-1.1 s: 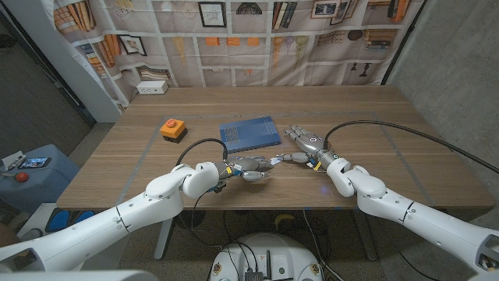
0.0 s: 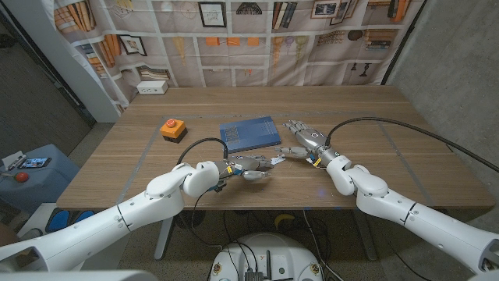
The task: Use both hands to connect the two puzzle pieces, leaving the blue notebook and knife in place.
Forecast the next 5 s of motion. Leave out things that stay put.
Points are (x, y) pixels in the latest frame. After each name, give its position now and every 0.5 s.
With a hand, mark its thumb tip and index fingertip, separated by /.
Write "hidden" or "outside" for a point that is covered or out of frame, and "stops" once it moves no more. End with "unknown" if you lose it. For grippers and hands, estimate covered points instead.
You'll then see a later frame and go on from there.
robot's left hand: (267, 173) (267, 172) (267, 172) (267, 172) (267, 172) (266, 171) (266, 171) (266, 169) (267, 166) (267, 163) (269, 161)

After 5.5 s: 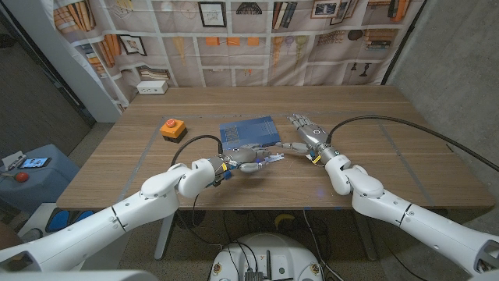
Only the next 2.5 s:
left robot hand: (266, 163)/(271, 152) (261, 153)/(264, 142) (255, 142)/(258, 132) (250, 132)/(251, 123) (243, 123)/(244, 114) (235, 115)/(234, 106)
right robot hand: (276, 144)/(288, 117) (280, 136)/(292, 112) (283, 127)/(296, 108) (287, 119)/(300, 103) (294, 112)/(307, 100) (300, 108)/(313, 99)

